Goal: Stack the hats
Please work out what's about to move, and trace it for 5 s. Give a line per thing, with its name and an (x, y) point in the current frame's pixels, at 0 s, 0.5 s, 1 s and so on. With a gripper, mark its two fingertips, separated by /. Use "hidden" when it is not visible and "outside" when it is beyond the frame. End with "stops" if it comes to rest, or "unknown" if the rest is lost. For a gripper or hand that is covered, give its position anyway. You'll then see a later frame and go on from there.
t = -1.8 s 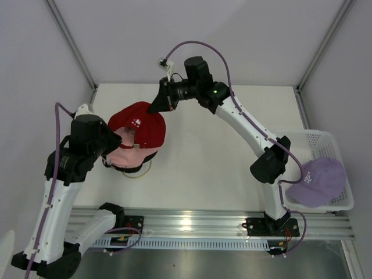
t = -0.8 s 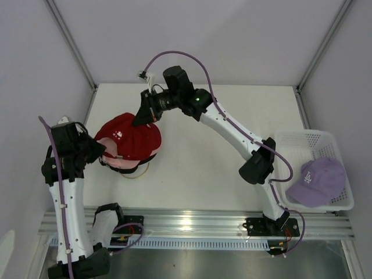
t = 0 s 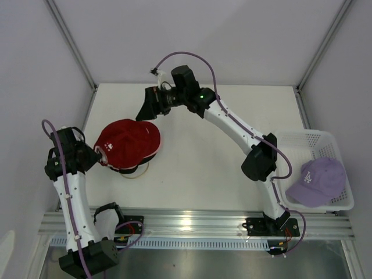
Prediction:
red cap: (127, 144) (128, 144) (127, 144) (126, 144) (126, 144) (126, 144) (126, 144) (126, 144) (126, 145) (120, 147) (118, 151)
pink cap: (127, 147) (127, 147) (127, 147) (126, 147) (126, 147) (126, 147) (126, 147) (126, 147) (125, 148) (120, 151) hidden
black cap: (127, 151) (127, 151) (126, 151) (126, 151) (126, 151) (126, 151) (126, 151) (126, 151) (125, 152) (119, 155) (118, 156)
gold wire hat stand: (131, 159) (131, 159) (130, 160) (130, 160) (130, 160) (130, 160) (130, 160) (130, 160) (128, 161) (124, 164) (122, 164)
robot's left gripper: (94, 161)/(98, 158) (89, 168)/(100, 158) (85, 173)/(99, 158) (84, 175)/(100, 158) (69, 160)/(86, 141) (81, 138)/(98, 124) (100, 149)/(113, 137) (106, 146)/(111, 141) (103, 145)/(103, 145) (92, 147)/(92, 147) (93, 158)/(93, 158)
robot's right gripper: (137, 119)/(147, 115) (157, 120)/(167, 121) (150, 126)/(158, 127) (153, 136)/(160, 137) (155, 127)/(165, 127) (146, 106)/(155, 103) (137, 116)/(146, 113) (135, 119)/(144, 115) (135, 121)/(144, 117) (150, 130)/(161, 130) (151, 132)/(161, 134)

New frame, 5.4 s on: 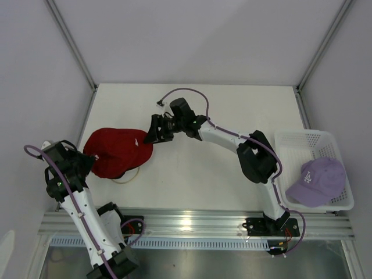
red cap: (117, 152) (117, 152) (116, 152) (112, 151) (111, 149) (112, 148) (112, 147) (114, 145) stops
black cap: (117, 156) (117, 156) (116, 156) hidden (111, 153) (112, 152) (112, 151) (114, 149) stops
gold wire hat stand: (121, 164) (121, 164) (121, 164) (117, 164) (115, 162) (115, 160) (115, 159) (116, 158) stops
robot's left gripper: (92, 158)/(92, 158) (92, 158)/(92, 158) (92, 158)/(92, 158) (90, 158)/(90, 158) (85, 158)/(86, 157) (73, 161)/(82, 144) (69, 163)/(76, 147) (78, 168)/(83, 157) (81, 171)/(83, 161) (79, 174)/(83, 159) (60, 165)/(69, 144)
robot's right gripper: (144, 142)/(152, 142) (146, 141)/(155, 141) (143, 143)/(148, 143) (144, 143)/(144, 143) (144, 136)/(144, 136) (146, 137)/(146, 137) (146, 136)/(146, 136) (148, 134)/(148, 134) (147, 135)/(147, 135) (147, 133)/(147, 133) (144, 126)/(156, 130)

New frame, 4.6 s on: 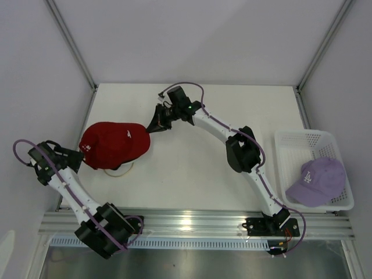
purple cap: (318, 183) (318, 183) (318, 183) (318, 183) (316, 179) (294, 149) (273, 118) (221, 115) (165, 115) (146, 114) (142, 117)
robot's left gripper: (76, 176)/(82, 159) (56, 163)/(65, 141) (71, 122)/(93, 110) (106, 96)/(129, 95) (113, 101)/(135, 100) (108, 103)/(131, 101) (109, 102)/(131, 101) (100, 107)/(122, 101) (97, 127)/(116, 118) (89, 132)/(108, 120) (95, 134)/(112, 122)
robot's right gripper: (148, 132)/(148, 132) (145, 126)/(158, 130) (197, 86)/(215, 91) (314, 122)/(332, 141) (323, 166)/(337, 180) (323, 172)/(324, 173) (294, 115)/(294, 115) (189, 103)/(189, 103) (150, 100)/(150, 100) (151, 101)/(151, 101) (147, 105)/(147, 105)

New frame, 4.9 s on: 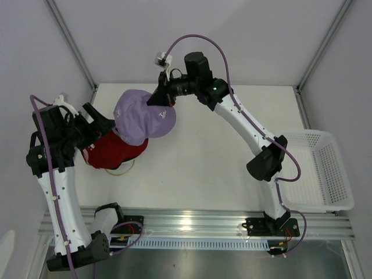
purple cap: (143, 117) (140, 117) (136, 117) (123, 124) (116, 134) (114, 140) (111, 143) (111, 143) (110, 143) stops
robot's left gripper: (97, 135)/(113, 123) (99, 130)/(114, 119) (107, 135)/(120, 126) (92, 125)/(92, 125) (81, 144)/(81, 144) (86, 155)/(86, 155) (85, 157)/(85, 157) stops
robot's right gripper: (147, 104)/(147, 104) (144, 106)/(144, 106) (140, 102)/(140, 102) (134, 106)/(134, 106) (128, 120)/(128, 120) (128, 128)/(131, 119) (157, 106)/(164, 105) (139, 121)/(146, 121) (134, 125)/(139, 125) (131, 129)/(133, 128) (132, 129)/(132, 129)

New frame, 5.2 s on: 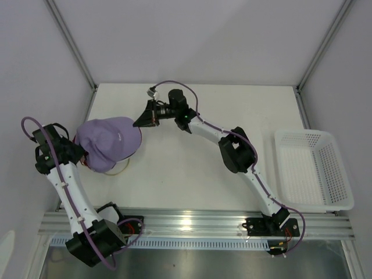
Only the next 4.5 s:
robot's left gripper: (81, 155)/(81, 154) (83, 156)/(83, 156) (83, 158)/(83, 158) (78, 165)/(84, 157) (56, 158)/(71, 138) (52, 121)/(76, 106) (83, 102)/(109, 100) (94, 117)/(119, 118) (87, 116)/(113, 115) (86, 119)/(112, 115)
robot's right gripper: (134, 126)/(134, 126) (137, 121)/(137, 121) (136, 126)/(136, 126) (144, 128)/(144, 128) (143, 119)/(155, 123) (170, 97)/(185, 95) (223, 86)/(245, 86) (250, 99)/(271, 104) (247, 99)/(268, 104) (247, 99)/(268, 104)

